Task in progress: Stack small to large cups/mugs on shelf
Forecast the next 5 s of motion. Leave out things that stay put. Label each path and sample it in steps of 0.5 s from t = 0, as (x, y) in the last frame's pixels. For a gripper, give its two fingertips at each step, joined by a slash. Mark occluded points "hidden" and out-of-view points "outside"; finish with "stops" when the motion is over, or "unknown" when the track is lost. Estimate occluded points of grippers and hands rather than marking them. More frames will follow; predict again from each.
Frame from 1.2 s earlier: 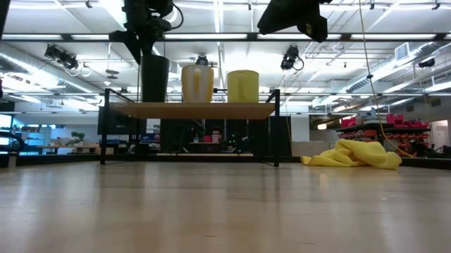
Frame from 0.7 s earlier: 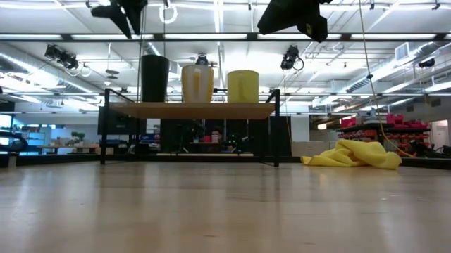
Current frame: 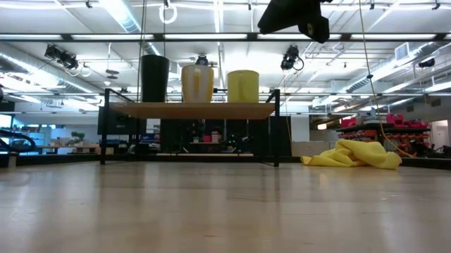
robot's left gripper: outside outside outside outside outside outside outside outside outside (109, 12)/outside (112, 23)/(105, 8)
robot's right gripper: (262, 28)/(263, 33) outside outside outside outside outside outside outside outside outside outside

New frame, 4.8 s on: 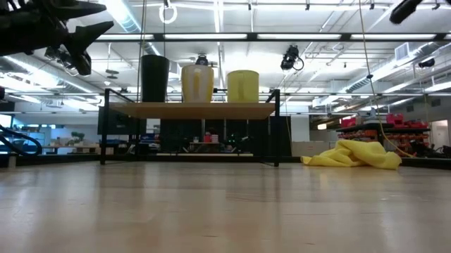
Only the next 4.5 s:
robot's left gripper: (112, 23)/(105, 8) (112, 23)/(105, 8) (116, 59)/(110, 51) stops
robot's right gripper: outside outside (353, 42)/(351, 45) (351, 60)/(349, 62) stops

